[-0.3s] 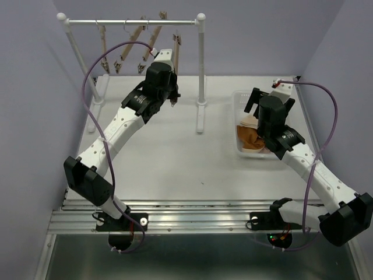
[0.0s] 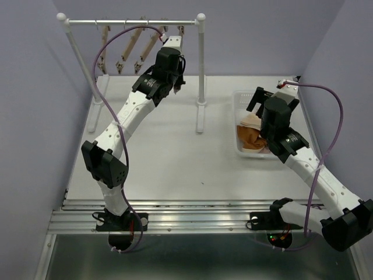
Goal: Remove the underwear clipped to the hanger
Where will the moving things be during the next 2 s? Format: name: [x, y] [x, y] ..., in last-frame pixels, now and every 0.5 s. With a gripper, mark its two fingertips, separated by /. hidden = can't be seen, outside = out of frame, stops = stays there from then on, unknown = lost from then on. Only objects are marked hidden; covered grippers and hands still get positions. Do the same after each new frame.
wooden clip hanger: [179, 57] [177, 43] [174, 30] [173, 31] [173, 41]
robot's left gripper: [177, 75]/[179, 75] [172, 60]/[174, 60] [169, 49]/[171, 49] [168, 49]/[170, 49] [158, 57]/[179, 59]

